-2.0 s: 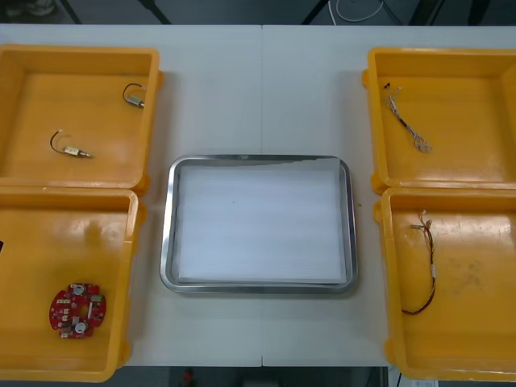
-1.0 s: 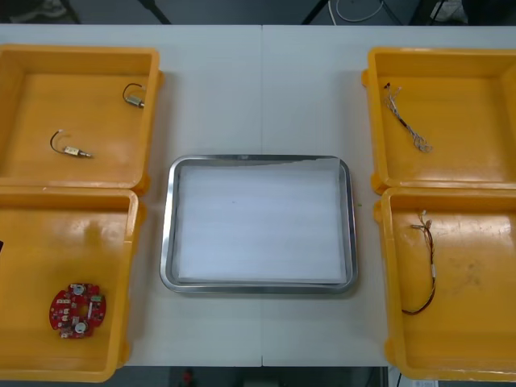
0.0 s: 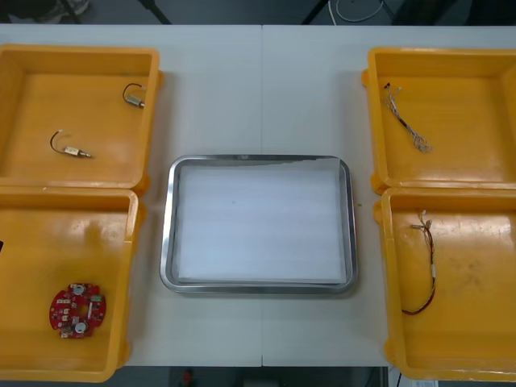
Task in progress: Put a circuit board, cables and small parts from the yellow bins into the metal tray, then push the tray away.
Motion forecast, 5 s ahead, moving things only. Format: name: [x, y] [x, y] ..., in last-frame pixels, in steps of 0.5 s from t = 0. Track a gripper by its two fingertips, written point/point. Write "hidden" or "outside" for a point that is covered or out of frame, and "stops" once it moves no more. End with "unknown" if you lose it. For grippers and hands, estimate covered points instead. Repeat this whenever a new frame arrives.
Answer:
robot's left gripper: [0, 249]/outside [0, 249]/outside [0, 249]/outside [0, 249]/outside [0, 249]/outside outside [14, 244]/outside [59, 263]/[32, 257] [74, 279]/[47, 274] [82, 288]/[56, 283] [89, 285]/[62, 282]
robot's right gripper: outside outside outside outside outside [490, 248]/outside [453, 272]/[483, 273] [437, 256]/[465, 258] [422, 265]/[448, 266] [421, 275]/[447, 277] [415, 280]/[441, 281]

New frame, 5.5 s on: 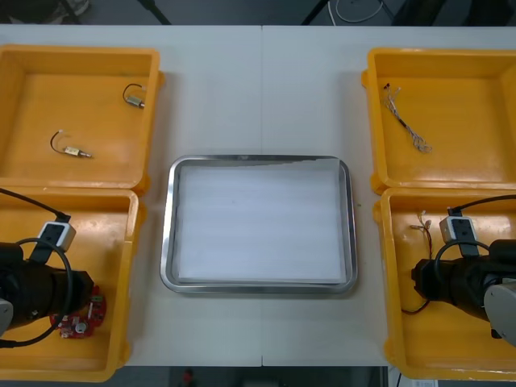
red circuit board: [77, 310] [67, 312] [65, 313] [37, 300] [31, 273] [78, 246] [144, 248] [187, 244] [200, 246] [205, 249] [209, 251]
red, yellow and black cable: [430, 263] [429, 263] [427, 265] [458, 274] [484, 250] [496, 245] [494, 244] [493, 242] [493, 241] [493, 240] [481, 237]
robot's left gripper: [91, 286]/[64, 283] [84, 288]/[75, 287] [83, 288]/[75, 287] [52, 281]/[43, 281] [49, 248]/[40, 247] [104, 222]/[95, 221] [165, 227]/[156, 226] [204, 226]/[196, 225] [220, 229]/[212, 227] [228, 231]/[204, 227] [216, 231]/[191, 226]
robot's right gripper: [413, 275]/[438, 276] [413, 278]/[439, 279] [428, 281]/[428, 281] [460, 287]/[461, 287] [489, 246]/[489, 246] [502, 240]/[502, 240] [497, 239]/[498, 239] [496, 237]/[496, 237] [497, 236]/[498, 236] [500, 232]/[501, 231] [492, 231]/[493, 231]

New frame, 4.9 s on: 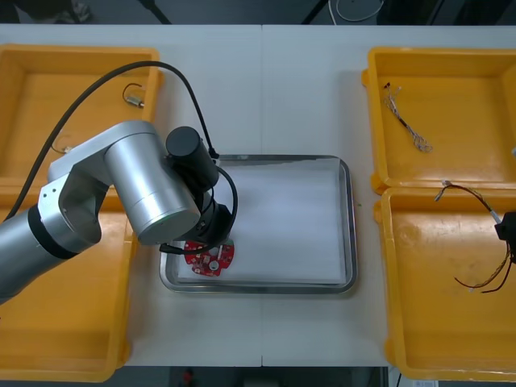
red, yellow and black cable: [493, 239] [433, 233] [368, 231] [312, 231] [291, 234] [286, 239] [282, 239] stops
small metal part with wire: [70, 149] hidden [70, 149] [70, 149] [70, 149] [70, 149] [73, 148] [74, 143] [72, 137] [81, 133] [140, 150]
robot's left gripper: [219, 234]/[194, 229] [191, 197]/[162, 194] [124, 152]/[95, 154] [85, 129]/[56, 137] [73, 135]/[48, 146] [87, 144]/[66, 157] [86, 146]/[73, 154] [82, 148]/[76, 152] [71, 141]/[64, 144] [90, 136]/[82, 138] [150, 150]/[141, 150]
robot's right gripper: [497, 232]/[498, 232] [439, 222]/[439, 222] [371, 229]/[371, 228] [300, 213]/[300, 213] [290, 228]/[290, 228] [284, 234]/[284, 234] [283, 246]/[282, 245] [288, 258]/[278, 233] [314, 243]/[307, 215] [353, 190]/[355, 157] [400, 151]/[422, 125]

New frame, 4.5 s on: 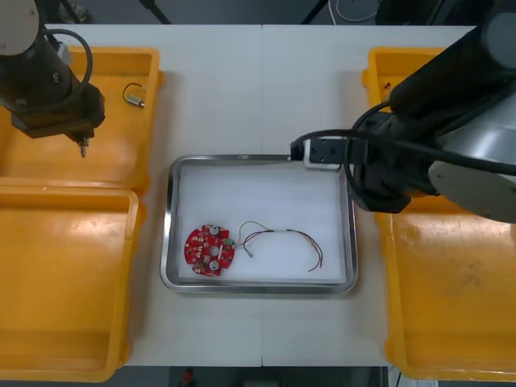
grey wire bundle: [405, 121] [405, 121] [405, 121] [405, 121] [405, 121] [405, 121] [405, 121] [405, 121] [406, 118] [410, 106] [414, 93]
small metal part with wire: [81, 133] [140, 150] [195, 182] [201, 190] stops
robot's left gripper: [90, 136]/[82, 138] [150, 150]/[141, 150] [202, 182]/[195, 180] [210, 192]/[202, 191] [208, 191]/[200, 191] [214, 194]/[189, 191] [195, 168]/[167, 167] [147, 126]/[119, 133] [107, 115]/[81, 127] [107, 93]/[85, 108] [119, 87]/[101, 103]
robot's right gripper: [353, 190]/[355, 157] [400, 151]/[422, 125] [431, 140]/[460, 123] [447, 137]/[476, 127] [464, 126]/[491, 115] [432, 108]/[457, 100] [412, 109]/[434, 103] [402, 127]/[424, 121] [403, 131]/[417, 127] [414, 129]/[414, 129] [438, 97]/[439, 97]

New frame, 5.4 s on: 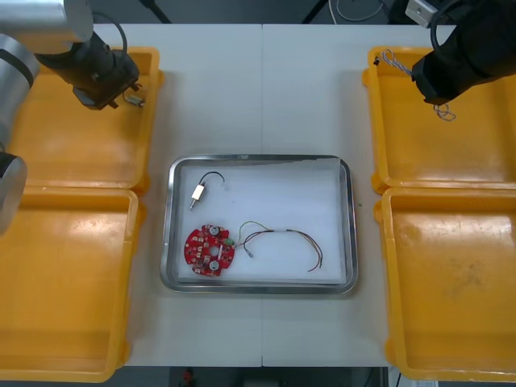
grey wire bundle: [417, 83] [362, 123] [306, 163] [296, 181] [286, 198] stops
small metal part with wire: [134, 98] [134, 98] [134, 98] [132, 100] [131, 101] [124, 94] [113, 69] [133, 92] [153, 116] [173, 139] [206, 165]
robot's left gripper: [136, 89]/[118, 104] [144, 98]/[127, 113] [142, 95]/[126, 111] [135, 103]/[131, 107] [135, 103]/[130, 107] [129, 98]/[124, 102] [120, 75]/[113, 79] [131, 93]/[123, 97] [143, 104]/[135, 107] [178, 142]/[169, 143] [228, 172]/[220, 172]
robot's right gripper: [420, 89]/[421, 89] [365, 127]/[365, 126] [307, 162]/[307, 162] [287, 193]/[287, 193] [296, 195]/[296, 194] [294, 206]/[294, 181] [304, 202]/[306, 174] [320, 165]/[332, 134] [387, 161]/[415, 144] [479, 190]/[514, 185] outside

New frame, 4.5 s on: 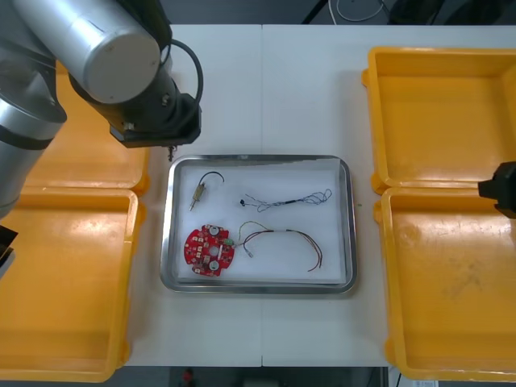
small metal part with wire: [173, 139] [206, 165] [225, 181] hidden hidden [228, 189] stops
robot's left gripper: [178, 142]/[169, 143] [228, 172]/[220, 172] [232, 184]/[224, 183] [233, 190]/[219, 189] [231, 194]/[206, 190] [212, 164]/[182, 165] [128, 156]/[98, 154] [55, 174]/[24, 173] [21, 200]/outside [19, 210]/outside [19, 210]/outside
robot's right gripper: [479, 190]/[514, 185] outside outside outside outside [452, 222]/[481, 216] [363, 240]/[385, 220] [313, 263]/[326, 235] [265, 286]/[267, 256] [263, 307]/[263, 278] [257, 307]/[256, 279]

